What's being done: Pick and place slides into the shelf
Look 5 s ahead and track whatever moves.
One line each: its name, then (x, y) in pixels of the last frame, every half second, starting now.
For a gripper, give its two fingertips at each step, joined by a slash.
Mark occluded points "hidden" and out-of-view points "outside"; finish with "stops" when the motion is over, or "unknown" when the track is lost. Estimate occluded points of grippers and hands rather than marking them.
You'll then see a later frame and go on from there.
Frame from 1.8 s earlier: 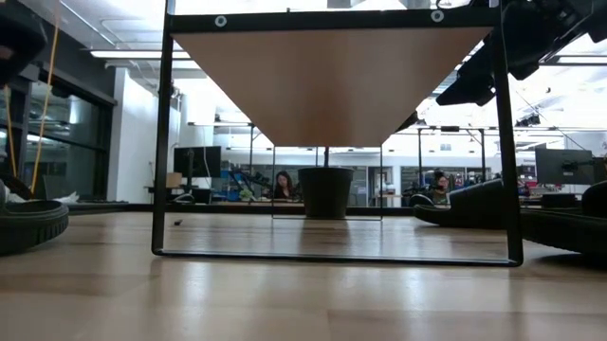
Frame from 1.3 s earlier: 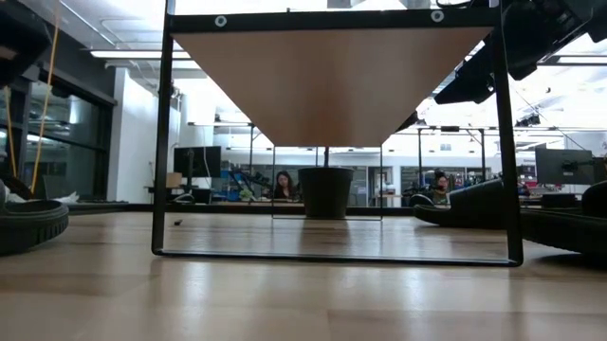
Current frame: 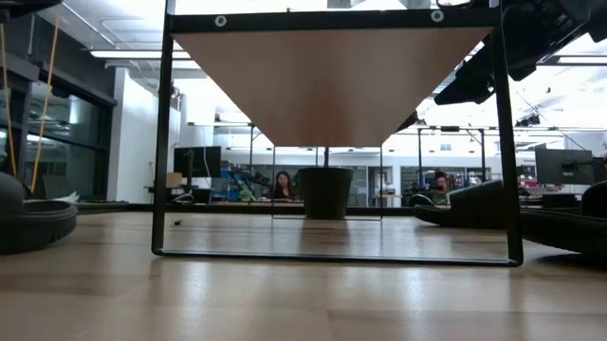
black slide sandal: (18, 216) (23, 213) (28, 209) (26, 188) (28, 151) (54, 77) (115, 24) (174, 1) hidden hidden hidden
robot's left gripper: outside (19, 117)/outside outside outside (36, 83)/(35, 83) outside outside outside outside outside outside
robot's right gripper: (453, 78)/(434, 102) (453, 78)/(434, 102) (453, 78)/(434, 102) (445, 75)/(429, 98) (432, 41)/(415, 69) (426, 18)/(407, 47) (424, 18)/(404, 46) outside/(377, 14) outside outside outside

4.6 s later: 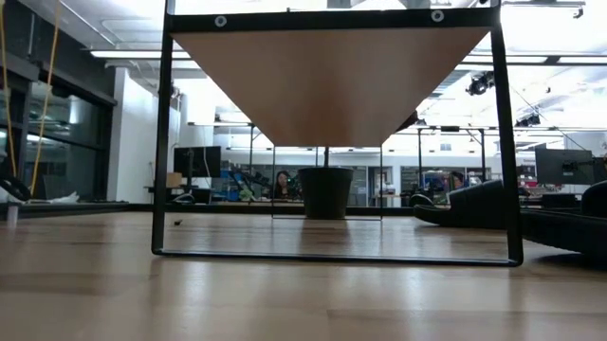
black slide sandal: hidden hidden hidden hidden hidden hidden hidden hidden (293, 49) (311, 67) (320, 78)
robot's right gripper: outside outside outside outside outside outside outside outside outside outside (352, 20)/(350, 17)

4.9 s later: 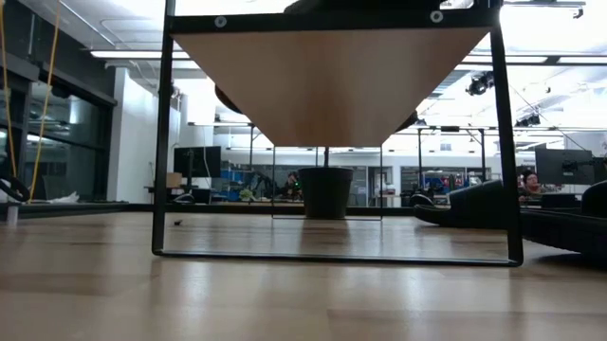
black slide sandal: (321, 78) (320, 80) (319, 83) (318, 85) (319, 87) (320, 87) (320, 87) (320, 88) (323, 92) (324, 95) hidden
robot's right gripper: (351, 7)/(348, 5) (364, 57)/(361, 55) (385, 68)/(371, 63) (390, 52)/(370, 51) (405, 50)/(383, 56) outside/(373, 4) outside/(316, 5) (313, 42)/(305, 52) (319, 68)/(316, 67) (320, 73)/(323, 65) (325, 76)/(332, 62)

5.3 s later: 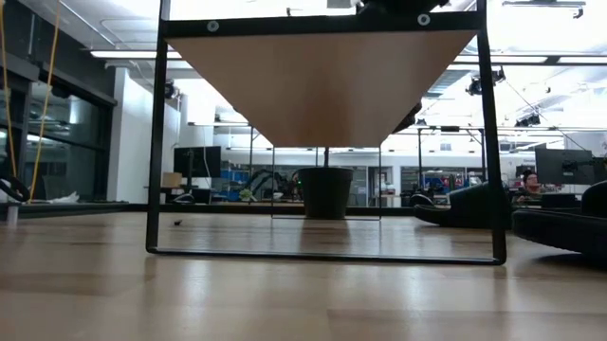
robot's right gripper: (323, 74)/(330, 61) (328, 78)/(333, 62) (340, 83)/(347, 62) (329, 75)/(337, 59) (329, 26)/(339, 16) (372, 53)/(381, 45) (406, 45)/(418, 43) (448, 52)/(466, 64) (461, 96)/(479, 119) (476, 136)/(497, 157) (484, 148)/(508, 168)

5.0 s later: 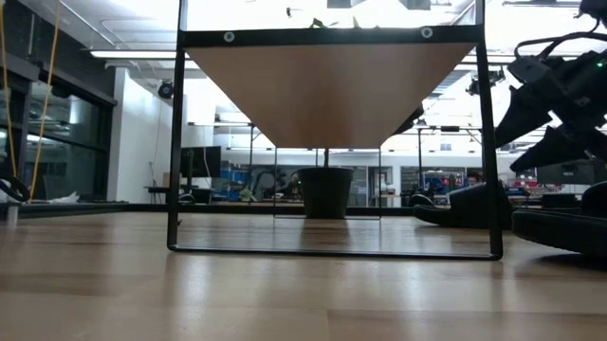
black slide sandal: (495, 207) (495, 207) (495, 207) (494, 207) (491, 207) (491, 207) (488, 207) (484, 207) (482, 207) (477, 197) (487, 189)
robot's right gripper: (484, 148)/(508, 168) (491, 168)/(518, 185) (492, 179)/(516, 201) (477, 162)/(499, 186) (470, 165)/(491, 187) (465, 168)/(487, 189) (451, 176)/(472, 193) (455, 180)/(467, 189) (460, 184)/(460, 185) (458, 176)/(458, 177) (468, 171)/(468, 171)

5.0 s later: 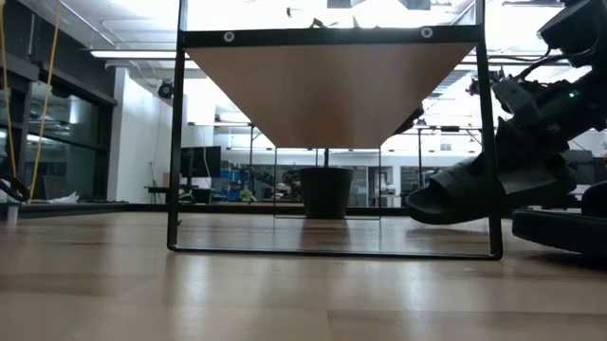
black slide sandal: (487, 189) (481, 176) (481, 160) (492, 150) (500, 133) (494, 109) (485, 79) (473, 45) (456, 30) (436, 28) (419, 27)
robot's right gripper: (468, 171)/(468, 171) (466, 159)/(466, 159) (468, 142)/(468, 142) (475, 136)/(476, 137) (484, 119)/(485, 119) (486, 86)/(486, 86) (483, 50)/(483, 51) (477, 15)/(476, 16) outside outside outside

